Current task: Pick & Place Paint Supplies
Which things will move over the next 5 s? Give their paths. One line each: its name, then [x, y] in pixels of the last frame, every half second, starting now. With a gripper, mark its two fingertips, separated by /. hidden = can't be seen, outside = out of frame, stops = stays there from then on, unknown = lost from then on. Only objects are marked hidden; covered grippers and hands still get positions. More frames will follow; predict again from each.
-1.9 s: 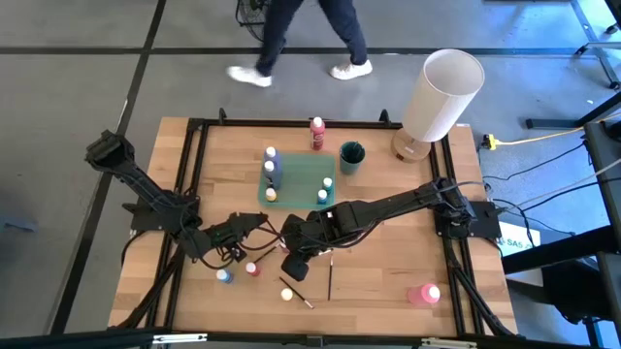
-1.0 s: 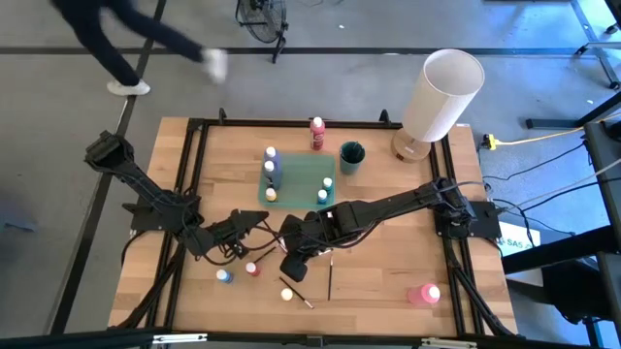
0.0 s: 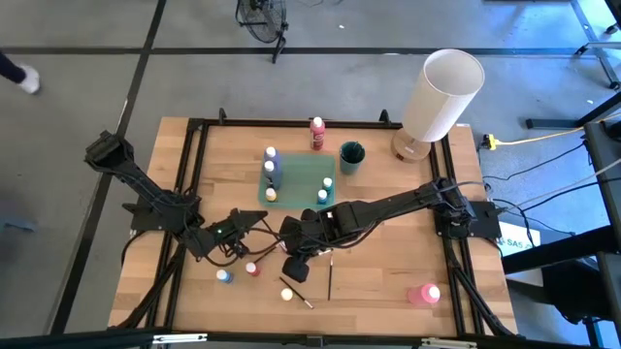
thin black paintbrush: [275, 232] [270, 231] [260, 251] [246, 271] [250, 279] [251, 278] [256, 272] stops
robot's left gripper: [267, 213]/[267, 213] [266, 211]/[267, 211] [261, 248]/[261, 249] [255, 272]/[255, 273] [259, 283]/[258, 283] [261, 281]/[260, 282] [263, 278]/[263, 278] [264, 277]/[264, 277] [266, 275]/[265, 275] [264, 277]/[263, 277] [262, 280]/[261, 280]
robot's right gripper: [287, 253]/[288, 250] [299, 269]/[303, 257] [303, 289]/[305, 274] [276, 288]/[273, 270] [261, 292]/[258, 274] [254, 298]/[247, 280] [251, 297]/[244, 279] [251, 296]/[245, 282] [248, 292]/[244, 283] [251, 296]/[247, 287] [253, 298]/[249, 290]

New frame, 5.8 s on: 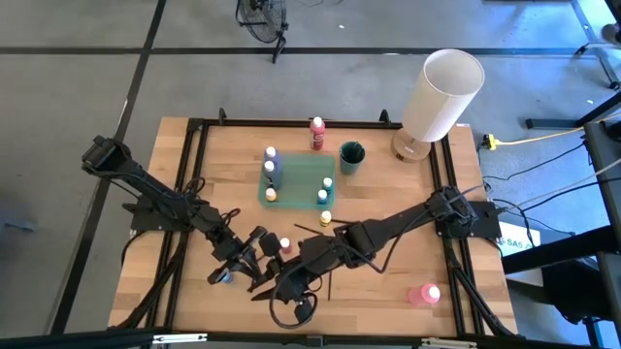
thin black paintbrush: [256, 276] [256, 276] [256, 276] [256, 276] [256, 276] [256, 277] [259, 280] [275, 274] [332, 264] [340, 217] [359, 198]
robot's left gripper: [262, 280]/[261, 280] [262, 280]/[261, 280] [262, 279]/[262, 280] [262, 279]/[262, 280] [262, 279]/[262, 280] [262, 279]/[262, 280] [263, 278]/[260, 281] [269, 273]/[261, 282] [273, 254]/[268, 264] [271, 254]/[265, 263] [273, 250]/[268, 258]
robot's right gripper: [252, 299]/[248, 292] [252, 298]/[248, 291] [251, 298]/[247, 290] [250, 296]/[246, 288] [249, 295]/[247, 290] [248, 291]/[248, 291] [251, 293]/[251, 293] [270, 279]/[270, 279] [334, 219]/[334, 219] [355, 176]/[355, 176] [378, 164]/[378, 164]

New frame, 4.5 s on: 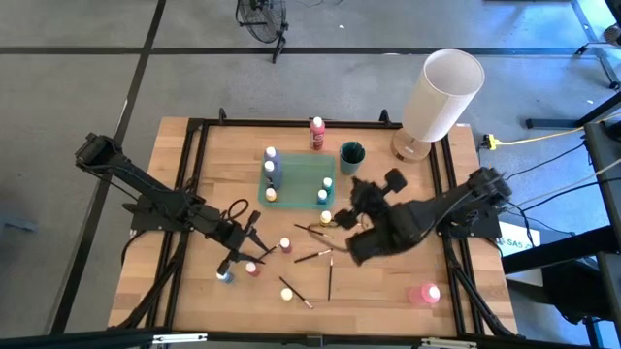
thin black paintbrush: [340, 217] [359, 198] [349, 183] [356, 168] [381, 151] [370, 155] [358, 141] [354, 142] [351, 147] stops
robot's right gripper: [355, 176]/[355, 176] [378, 164]/[378, 164] [365, 151]/[365, 151] [333, 146]/[333, 146] [385, 142]/[385, 142] [375, 153]/[375, 153] [363, 132]/[363, 132] [358, 133]/[358, 133] [355, 141]/[355, 141] [354, 144]/[354, 144] [353, 147]/[354, 146]

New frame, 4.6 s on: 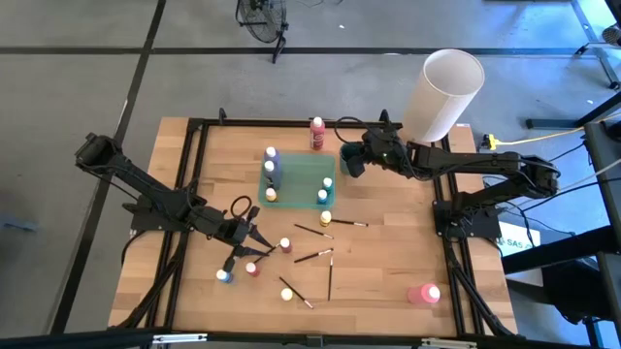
robot's right gripper: [353, 144]/[354, 144] [352, 148]/[353, 147] [342, 148]/[351, 141] [327, 199]/[326, 186] [349, 229]/[348, 215] [359, 233]/[360, 218] [368, 235]/[368, 221] stops

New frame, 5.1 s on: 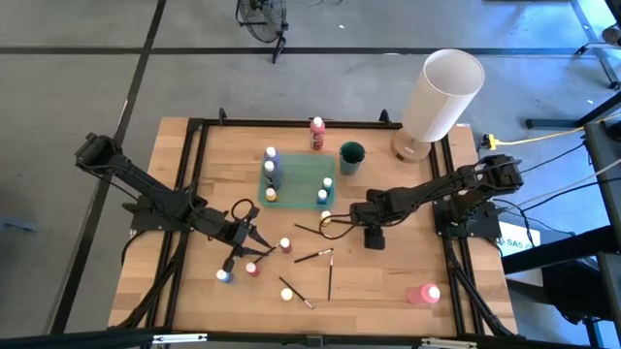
black paintbrush with silver ferrule: [349, 223] [349, 223] [349, 223] [349, 223] [349, 221] [349, 219] [349, 217] [342, 211] [329, 207] [311, 200] [292, 200]
robot's left gripper: [271, 249]/[268, 255] [271, 249]/[268, 255] [271, 249]/[268, 255] [271, 249]/[268, 255] [271, 249]/[268, 255] [271, 249]/[268, 255] [270, 249]/[268, 255] [270, 250]/[268, 255] [272, 249]/[269, 254] [267, 215]/[268, 218] [273, 207]/[273, 208]
robot's right gripper: [366, 231]/[366, 217] [364, 231]/[365, 218] [365, 230]/[367, 218] [367, 229]/[368, 219] [368, 227]/[368, 223] [369, 226]/[369, 226] [369, 228]/[369, 228] [375, 223]/[375, 223] [352, 225]/[352, 225] [325, 215]/[325, 215] [311, 221]/[311, 221]

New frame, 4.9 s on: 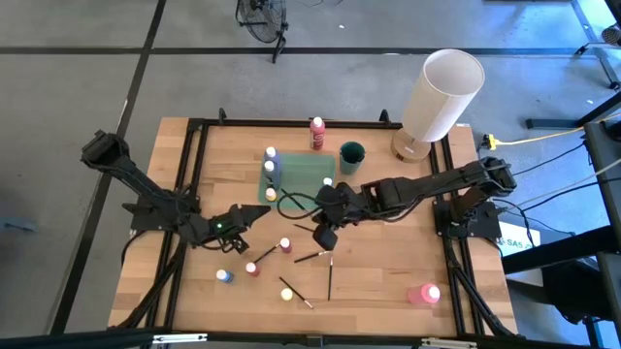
black paintbrush with silver ferrule: [292, 199] [290, 206] [290, 208] [291, 210] [292, 212] [292, 212] [287, 217] [282, 232] [278, 249] [273, 267] [280, 278]
robot's left gripper: [271, 208]/[270, 209] [280, 207]/[280, 207] [290, 206]/[288, 206] [290, 206]/[289, 206] [289, 205]/[289, 205] [289, 205]/[288, 205] [282, 206]/[282, 206] [262, 244]/[261, 246] [255, 270]/[254, 272] [276, 268]/[275, 269] [282, 274]/[280, 275]
robot's right gripper: [313, 220]/[313, 220] [307, 222]/[307, 222] [307, 223]/[307, 223] [307, 225]/[307, 225] [308, 227]/[308, 227] [307, 229]/[308, 226] [317, 251]/[317, 238] [311, 300]/[304, 282] [290, 303]/[284, 283] [283, 292]/[277, 271] [282, 288]/[276, 267]

